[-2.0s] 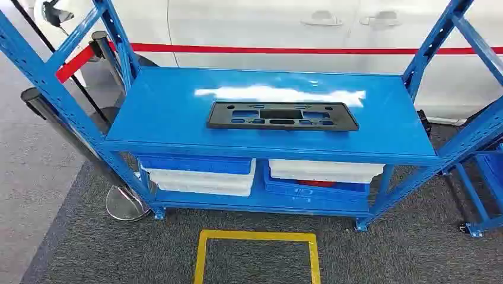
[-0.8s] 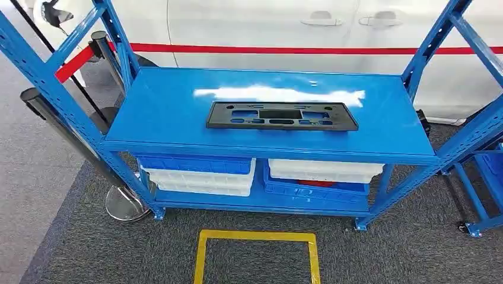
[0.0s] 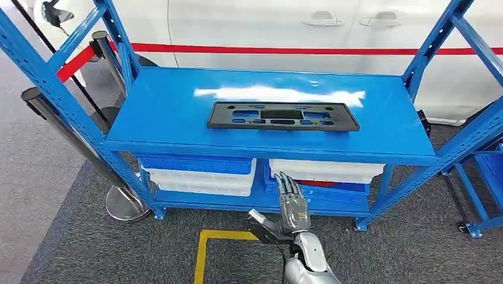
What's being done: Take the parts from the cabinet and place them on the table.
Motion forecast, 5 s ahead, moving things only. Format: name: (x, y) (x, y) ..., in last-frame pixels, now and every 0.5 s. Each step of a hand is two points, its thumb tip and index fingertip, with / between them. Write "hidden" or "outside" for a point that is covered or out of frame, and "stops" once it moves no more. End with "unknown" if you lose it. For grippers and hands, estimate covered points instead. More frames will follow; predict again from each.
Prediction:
black license plate bracket: (282, 116) (282, 116) (282, 116) (283, 116) (287, 119) (279, 136) (296, 157) (307, 177) (317, 190) (336, 177) (351, 173)
right robot hand: (266, 219)/(276, 175) (263, 195)/(266, 153) (260, 187)/(263, 145) (258, 188)/(260, 146) (257, 194)/(260, 151) (256, 196)/(258, 154) (253, 201)/(254, 158) (250, 203)/(248, 160) (252, 195)/(249, 154) (280, 149)/(273, 120) (313, 151)/(313, 122)

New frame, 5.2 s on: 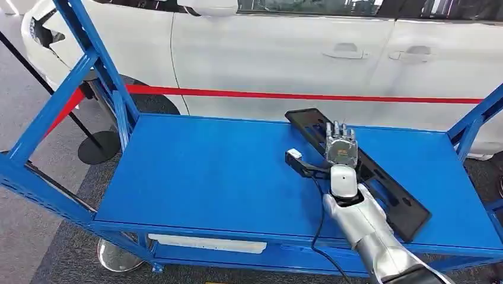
right robot hand: (327, 152)/(329, 123) (333, 159)/(337, 131) (331, 157)/(334, 137) (316, 162)/(325, 134) (299, 168)/(315, 128) (300, 166)/(310, 128) (305, 162)/(307, 130) (324, 167)/(328, 135) (336, 172)/(344, 140) (336, 178)/(343, 155) (332, 179)/(335, 164)

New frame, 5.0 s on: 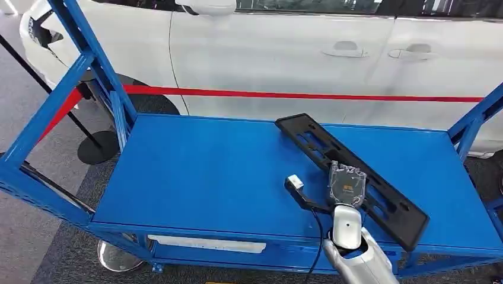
black license plate bracket: (352, 177) (319, 98) (324, 94) (316, 102) (313, 109) (322, 111) (336, 111) (357, 127) (368, 161) (355, 168) (354, 170)
right robot hand: (332, 179)/(335, 164) (325, 122)/(333, 115) (351, 89)/(366, 84) (349, 107)/(360, 100) (345, 118)/(355, 108) (352, 122)/(361, 112) (365, 122)/(371, 110) (374, 127)/(381, 117) (375, 140)/(387, 134) (373, 143)/(384, 137) (371, 146)/(383, 139)

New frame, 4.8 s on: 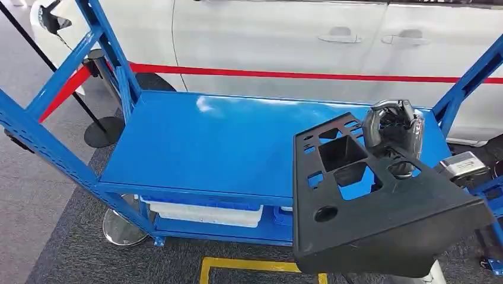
black license plate bracket: (354, 170) (352, 169) (353, 169) (354, 166) (351, 163) (353, 168) (354, 176) (360, 177) (366, 178) (370, 177) (372, 170)
right robot hand: (372, 146)/(384, 140) (370, 145)/(382, 139) (372, 144)/(384, 138) (374, 141)/(386, 135) (369, 139)/(382, 133) (373, 145)/(385, 140) (374, 154)/(387, 148) (387, 157)/(397, 149) (395, 158)/(404, 150) (402, 158)/(411, 150) (404, 151)/(413, 144)

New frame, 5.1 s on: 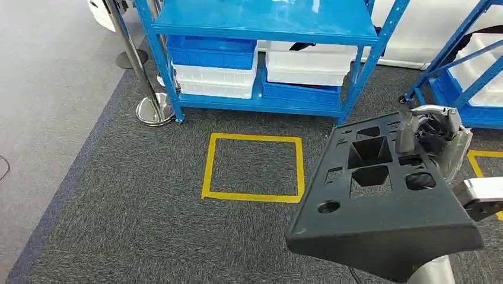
black license plate bracket: (373, 169) (374, 161) (374, 157) (371, 161) (365, 169) (370, 173) (388, 168) (448, 138) (500, 107) hidden hidden
right robot hand: (405, 149)/(413, 143) (406, 140)/(415, 134) (406, 137)/(416, 131) (403, 140)/(412, 135) (397, 149)/(406, 144) (402, 154)/(412, 148) (422, 149)/(431, 143) (447, 140)/(457, 133) outside outside outside

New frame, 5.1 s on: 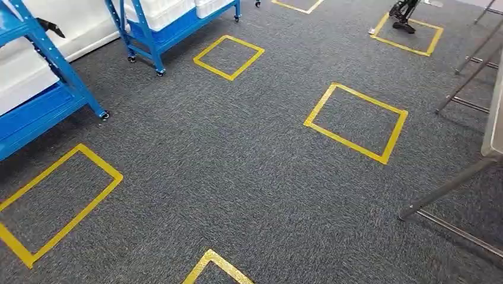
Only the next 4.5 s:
black license plate bracket: hidden hidden hidden hidden hidden hidden hidden (495, 161) (472, 204) (495, 165)

